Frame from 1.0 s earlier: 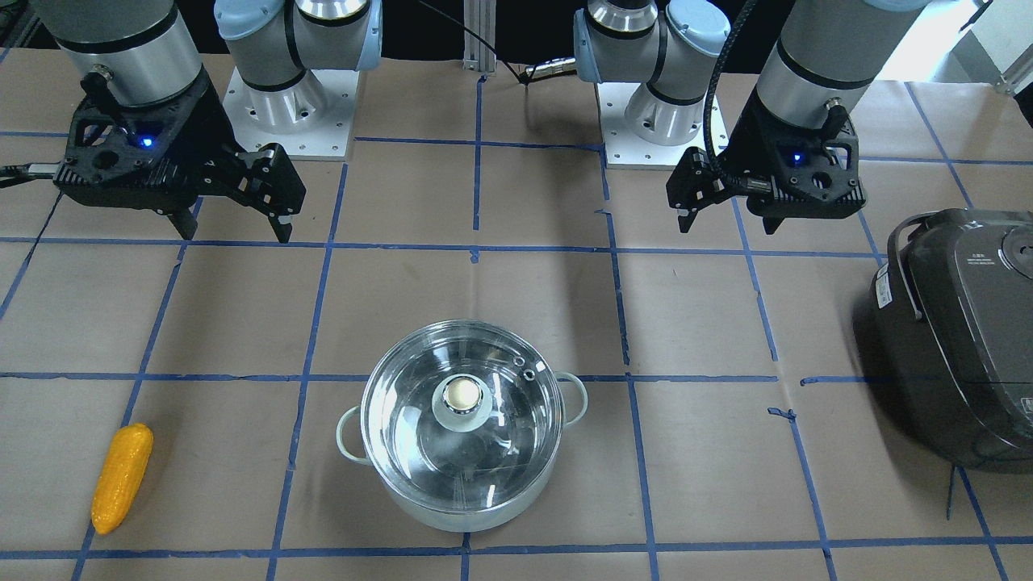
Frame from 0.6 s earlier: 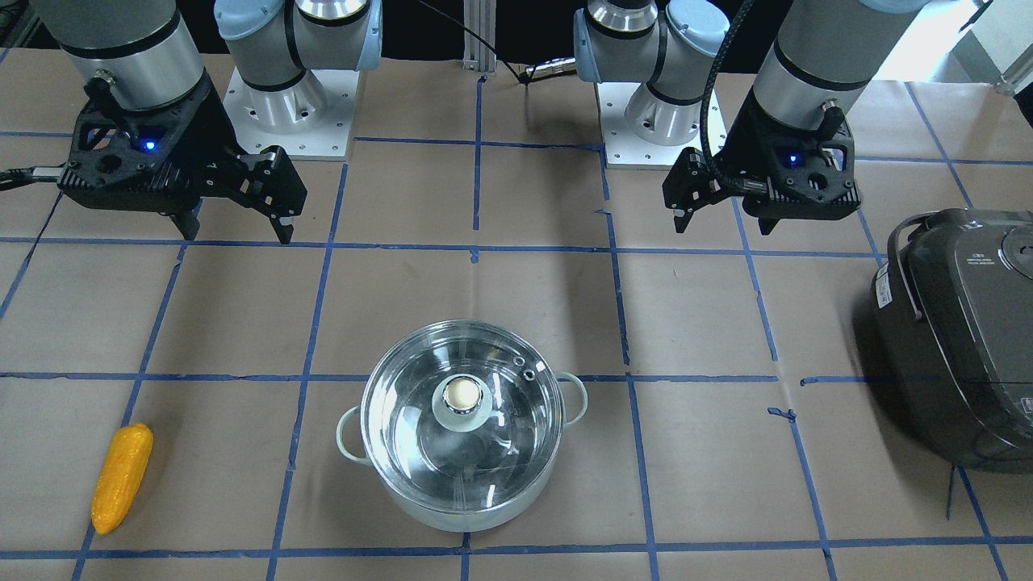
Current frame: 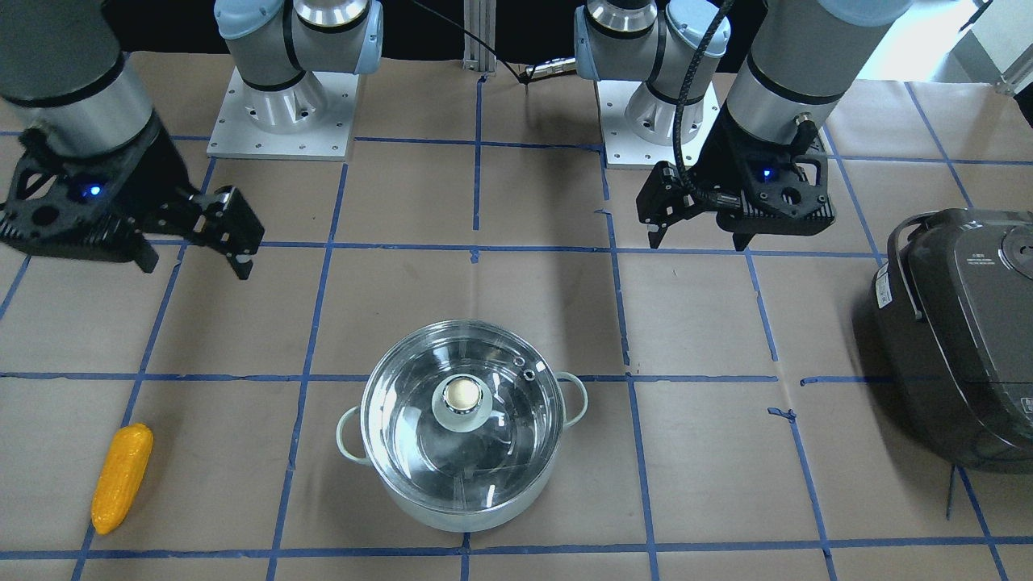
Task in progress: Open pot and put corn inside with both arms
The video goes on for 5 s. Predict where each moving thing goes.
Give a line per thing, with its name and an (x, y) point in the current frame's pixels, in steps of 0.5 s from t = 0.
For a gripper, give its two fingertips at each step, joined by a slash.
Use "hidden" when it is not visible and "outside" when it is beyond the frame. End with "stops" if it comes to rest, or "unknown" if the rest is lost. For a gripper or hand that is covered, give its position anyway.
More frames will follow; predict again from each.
yellow corn cob: (121, 476) (121, 476) (135, 465) (162, 446) (188, 426) (288, 423) (417, 429) (442, 429) (468, 429) stops
glass pot lid: (462, 413) (462, 413) (461, 411) (459, 407) (457, 403) (530, 401) (641, 404) (694, 438) (748, 473) (748, 475) (735, 469)
robot's left gripper: (705, 260)/(626, 258) (567, 346)/(486, 347) (501, 396)/(425, 401) (488, 408)/(418, 413) (472, 408)/(433, 411) (511, 366)/(468, 367) (722, 403)/(678, 400) (807, 438)/(767, 432) (789, 480)/(754, 474) (756, 474)/(724, 469) (775, 445)/(720, 438)
robot's right gripper: (202, 327)/(119, 321) (152, 460)/(81, 458) (153, 484)/(93, 483) (137, 480)/(110, 480) (163, 444)/(132, 445) (316, 407)/(284, 411) (462, 419)/(432, 424) (491, 426)/(464, 430) (499, 425)/(451, 434) (491, 372)/(417, 384) (362, 228)/(276, 226)

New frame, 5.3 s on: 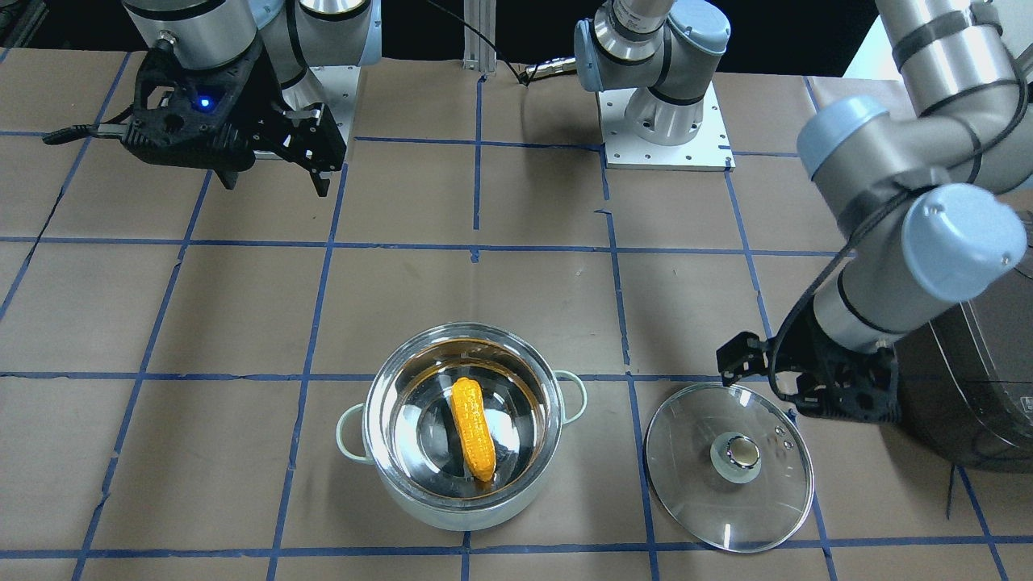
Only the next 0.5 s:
robot's left gripper: (793, 388)/(725, 381) (794, 264)/(716, 257)

